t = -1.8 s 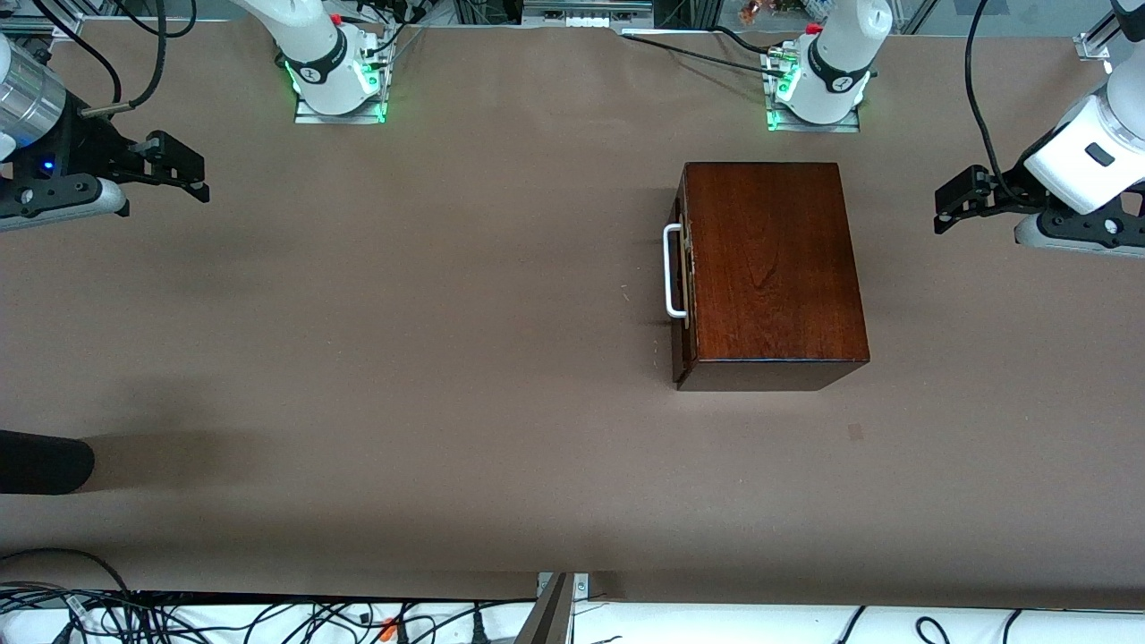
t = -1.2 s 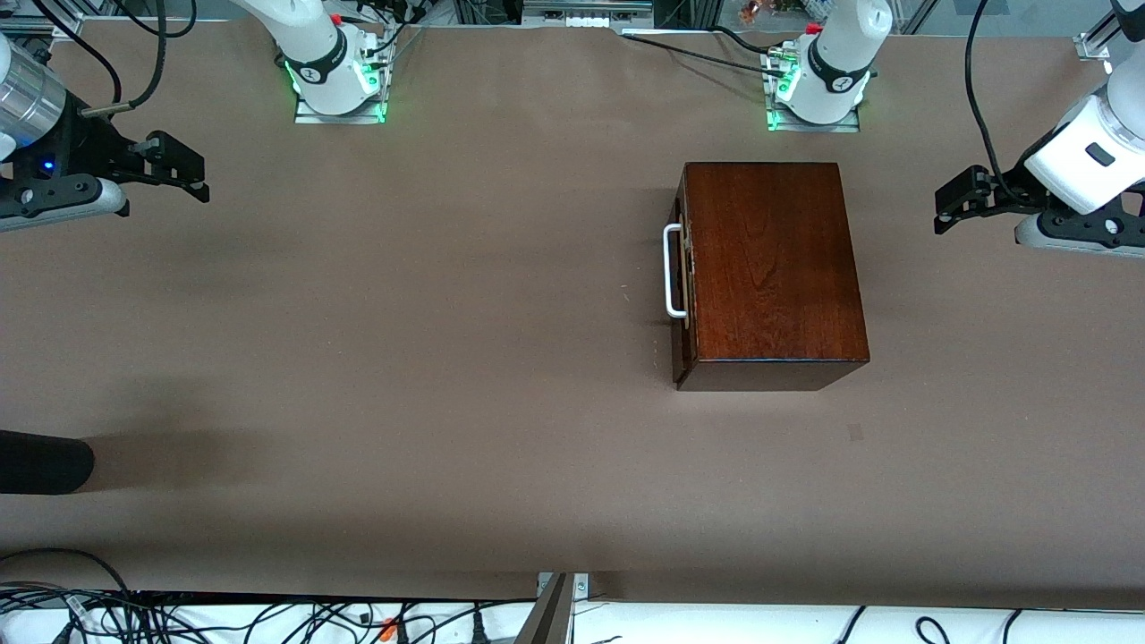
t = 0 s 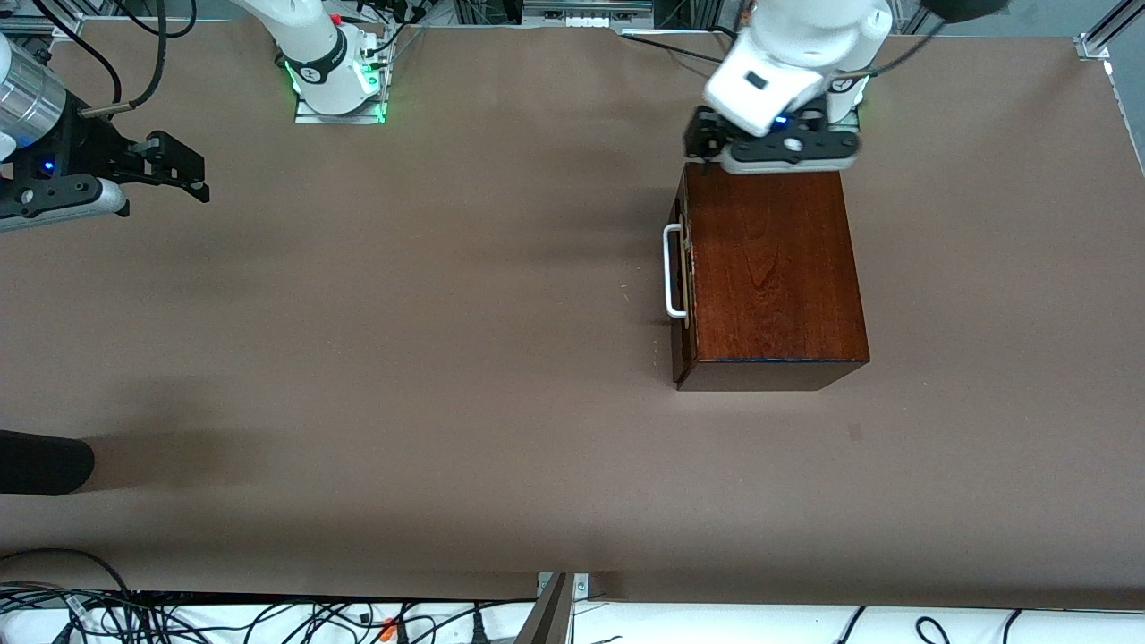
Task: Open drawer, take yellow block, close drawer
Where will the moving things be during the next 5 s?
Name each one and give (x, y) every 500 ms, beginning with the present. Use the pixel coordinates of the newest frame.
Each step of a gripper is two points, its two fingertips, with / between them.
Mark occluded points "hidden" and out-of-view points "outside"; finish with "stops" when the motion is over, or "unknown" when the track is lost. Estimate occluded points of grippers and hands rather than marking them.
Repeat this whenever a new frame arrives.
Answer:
robot's left gripper: (707, 169)/(776, 167) (621, 175)/(684, 170) (611, 218)/(669, 213) (610, 248)/(662, 242) (616, 262)/(666, 259) (617, 266)/(666, 261) (621, 269)/(669, 263) stops

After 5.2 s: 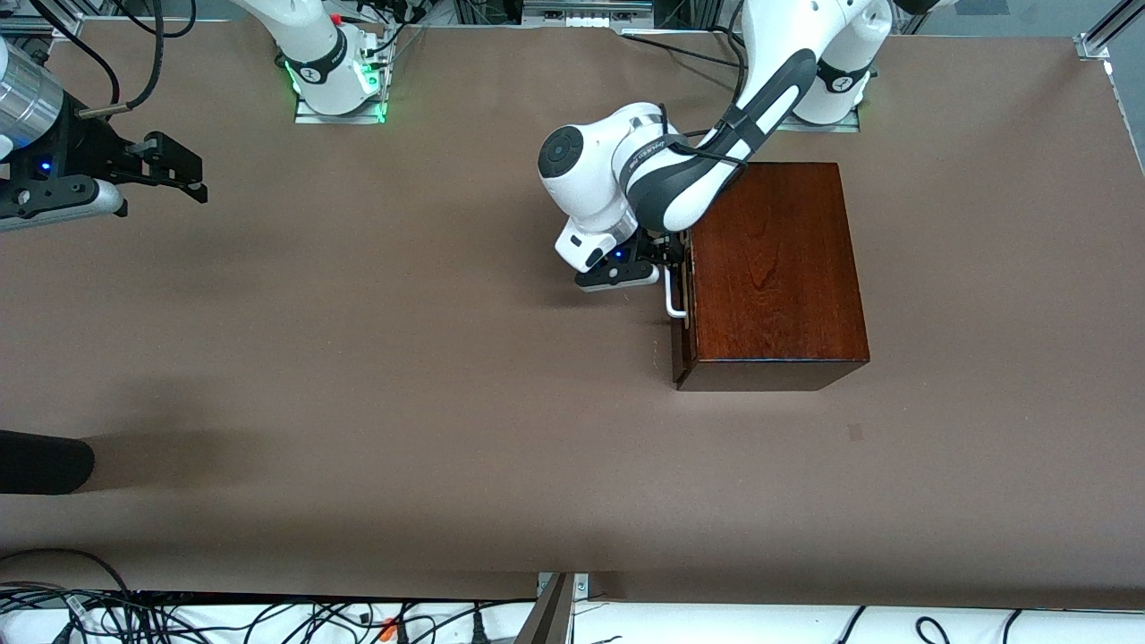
wooden drawer with white handle: (757, 272) (750, 272) (732, 272) (713, 272) (694, 272) (678, 272) (667, 272) stops
yellow block: hidden hidden (688, 261) (668, 261) (649, 261) (633, 261) (622, 261) stops
robot's left gripper: (624, 276)/(672, 269) (619, 278)/(666, 272) (597, 278)/(645, 272) (579, 280)/(627, 273) (558, 277)/(605, 271) (542, 275)/(590, 269) (530, 274)/(578, 268) (533, 264)/(585, 257) (631, 264)/(695, 256) (759, 298)/(826, 292) (885, 300)/(951, 300)
robot's right gripper: (128, 209)/(201, 196) (125, 209)/(198, 197) (124, 209)/(198, 197) (124, 209)/(197, 197) (123, 209)/(196, 197) (123, 209)/(196, 197) (123, 209)/(196, 197) (122, 209)/(195, 197) (122, 209)/(195, 198) (125, 210)/(198, 197) (176, 217)/(247, 200)

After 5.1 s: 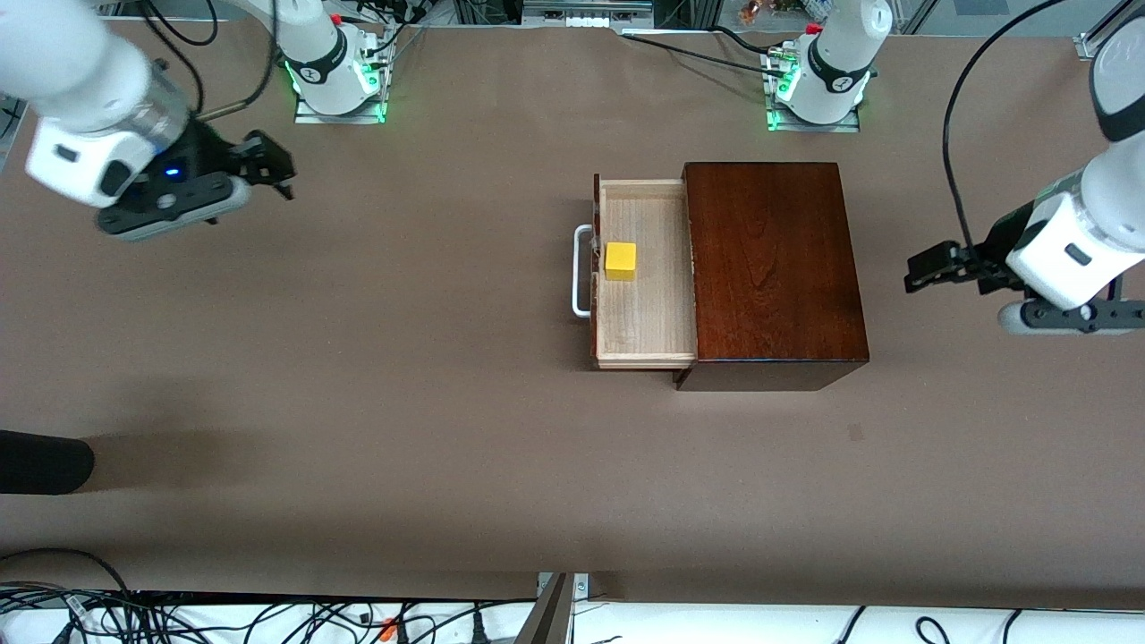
yellow block: (621, 261) (621, 261) (621, 261) (621, 261) (621, 261) (621, 261) (621, 261) (621, 261) (585, 259) (514, 254) (442, 248)
robot's left gripper: (909, 284)/(977, 285) (937, 229)/(1009, 232) (939, 221)/(1011, 225) (941, 220)/(1013, 229) (941, 221)/(1014, 230) (954, 222)/(1030, 230) (956, 222)/(1031, 230) (956, 223)/(1032, 231) (952, 222)/(1028, 231) stops
robot's right gripper: (216, 216)/(286, 193) (346, 191)/(407, 155) (486, 209)/(527, 163) (570, 227)/(585, 179) (609, 244)/(615, 197) (618, 263)/(621, 217) (617, 272)/(618, 228) (619, 271)/(620, 236) (623, 267)/(625, 241) (604, 246)/(611, 218) (453, 250)/(475, 218)

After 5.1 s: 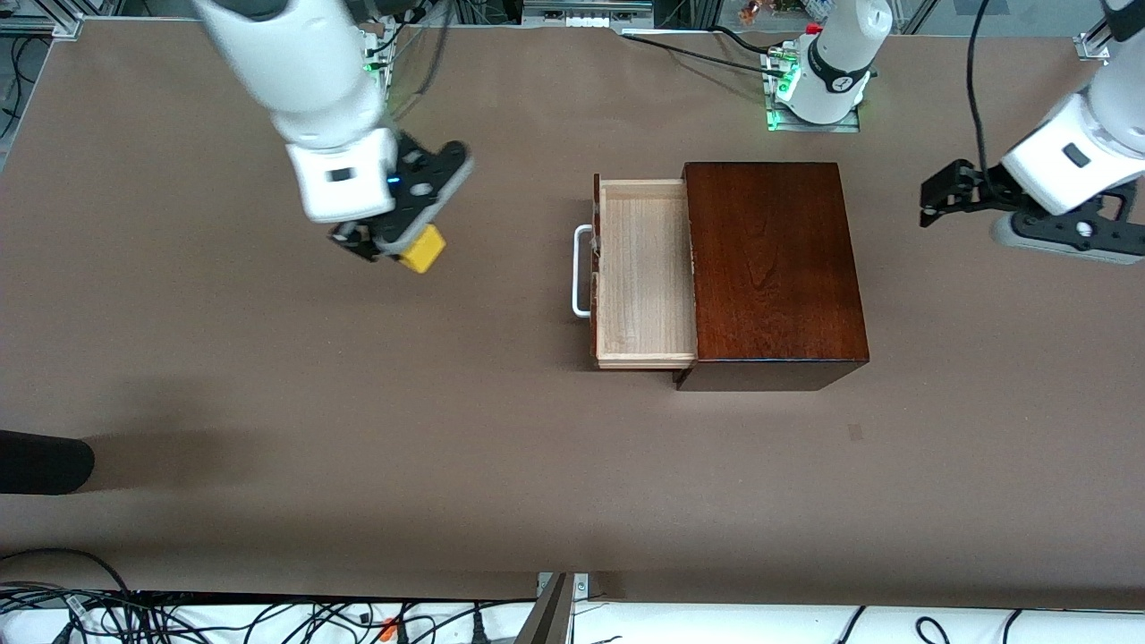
yellow block: (420, 247) (369, 260) (317, 274) (282, 286) (311, 295) (314, 306) (314, 315) stops
robot's left gripper: (926, 220)/(1001, 233) (862, 209)/(936, 230) (745, 168)/(810, 206) (623, 132)/(672, 181) (568, 160)/(588, 214) (554, 187)/(555, 239) (562, 220)/(555, 267) (566, 234)/(560, 280) (577, 236)/(571, 282) (588, 240)/(582, 286) (590, 239)/(587, 284)
robot's right gripper: (399, 254)/(425, 223) (290, 264)/(322, 238) (267, 280)/(300, 258) (256, 292)/(286, 276) (291, 296)/(321, 289) (295, 303)/(323, 298) (297, 320)/(325, 316) (281, 327)/(326, 321) (218, 311)/(276, 304) (177, 226)/(244, 215) (157, 201)/(226, 189)

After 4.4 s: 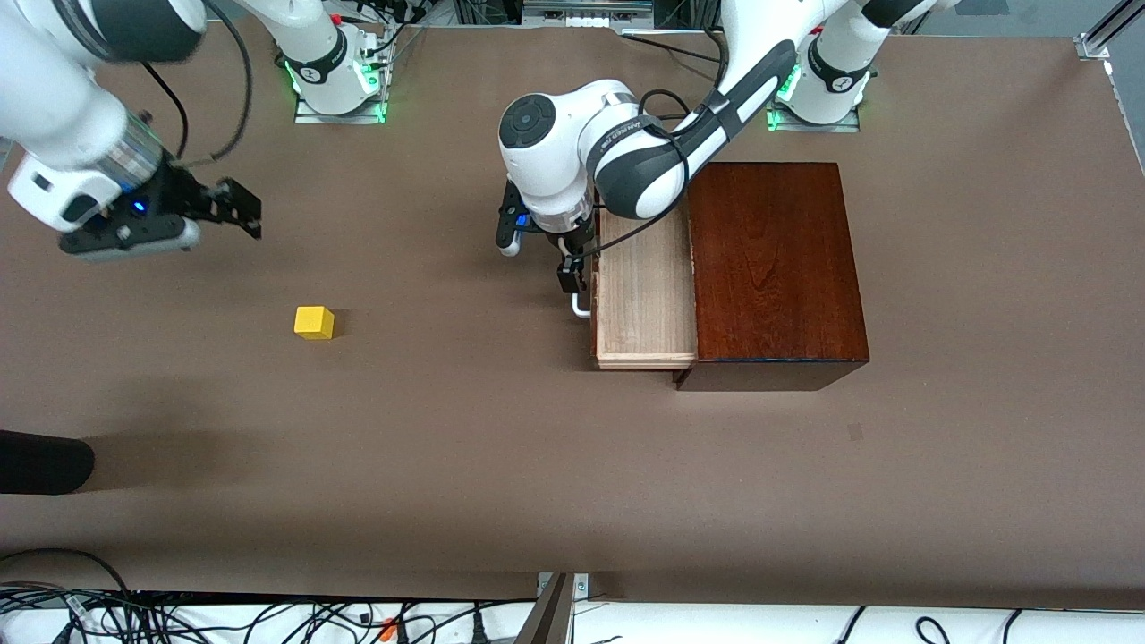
wooden drawer with white handle: (666, 272) (668, 272) (675, 272) (698, 272) (715, 272) (741, 272) (757, 272) stops
robot's left gripper: (587, 241)/(581, 287) (590, 239)/(586, 284) (601, 242)/(600, 288) (621, 245)/(622, 292) (636, 248)/(639, 295) (670, 260)/(678, 308) (678, 263)/(687, 311) (661, 267)/(683, 313) (650, 237)/(702, 272) (758, 228)/(832, 246) (866, 232)/(944, 229)
robot's right gripper: (189, 242)/(254, 232) (154, 200)/(224, 187) (153, 204)/(223, 192) (114, 189)/(187, 179) (111, 192)/(183, 182) (112, 194)/(184, 185) (108, 197)/(181, 188) (108, 197)/(181, 189) (110, 201)/(182, 193) (104, 205)/(176, 198) (97, 205)/(169, 200)

